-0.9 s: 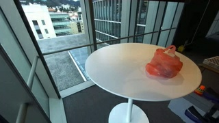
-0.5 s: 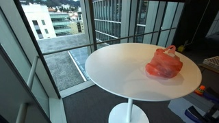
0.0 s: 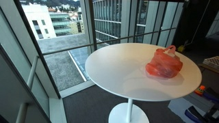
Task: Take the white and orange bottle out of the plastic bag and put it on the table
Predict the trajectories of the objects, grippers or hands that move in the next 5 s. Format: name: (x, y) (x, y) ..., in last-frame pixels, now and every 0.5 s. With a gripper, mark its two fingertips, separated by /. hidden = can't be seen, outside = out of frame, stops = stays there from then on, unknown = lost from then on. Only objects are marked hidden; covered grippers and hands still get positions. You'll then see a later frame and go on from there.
white and orange bottle: (169, 60) (169, 60) (169, 60) (169, 60) (169, 60) (169, 60) (169, 60) (169, 60) (169, 60) (168, 57) (171, 47)
black robot gripper: (185, 6)/(198, 7) (179, 16)/(193, 18) (175, 26)/(189, 28) (176, 31)/(189, 33) (174, 41)/(186, 44) (170, 50)/(182, 52) (169, 55)/(180, 57) (169, 56)/(177, 58) (169, 55)/(173, 56) (168, 52)/(173, 53) (172, 41)/(176, 42)

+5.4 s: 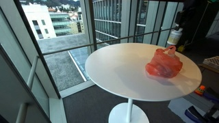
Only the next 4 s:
white and orange bottle: (175, 37) (181, 36) (186, 38) (184, 45) (183, 51) (181, 54) (179, 57) stops
black robot gripper: (176, 31)/(180, 32) (182, 29)/(187, 30) (187, 32)/(192, 33) (185, 39)/(190, 40) (183, 45)/(189, 46) (180, 48)/(188, 50) (177, 51)/(188, 53) (178, 46)/(189, 49) (179, 42)/(190, 44)

